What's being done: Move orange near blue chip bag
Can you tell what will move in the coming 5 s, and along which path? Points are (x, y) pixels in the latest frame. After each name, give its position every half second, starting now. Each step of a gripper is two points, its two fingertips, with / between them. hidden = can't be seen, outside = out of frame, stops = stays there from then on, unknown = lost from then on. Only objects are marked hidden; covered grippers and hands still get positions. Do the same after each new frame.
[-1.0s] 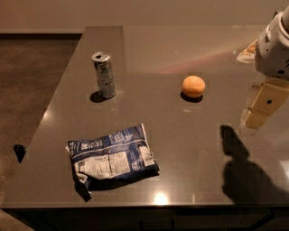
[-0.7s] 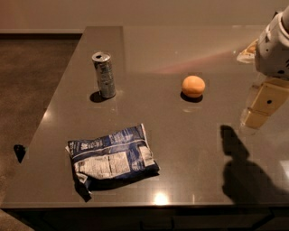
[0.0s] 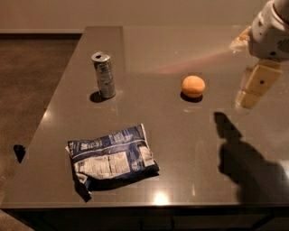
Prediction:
orange: (193, 87) (193, 87) (193, 87) (193, 87) (193, 87) (192, 85) (191, 84) (185, 87) (173, 98) (169, 113) (169, 120)
robot gripper: (241, 111)/(231, 47) (224, 99)/(215, 44) (209, 96)/(202, 49) (199, 98)/(194, 56) (197, 101)/(191, 62) (194, 98)/(189, 67) (191, 96)/(186, 72) (185, 98)/(181, 79) (174, 111)/(168, 89) (172, 127)/(163, 102) (173, 134)/(162, 109)

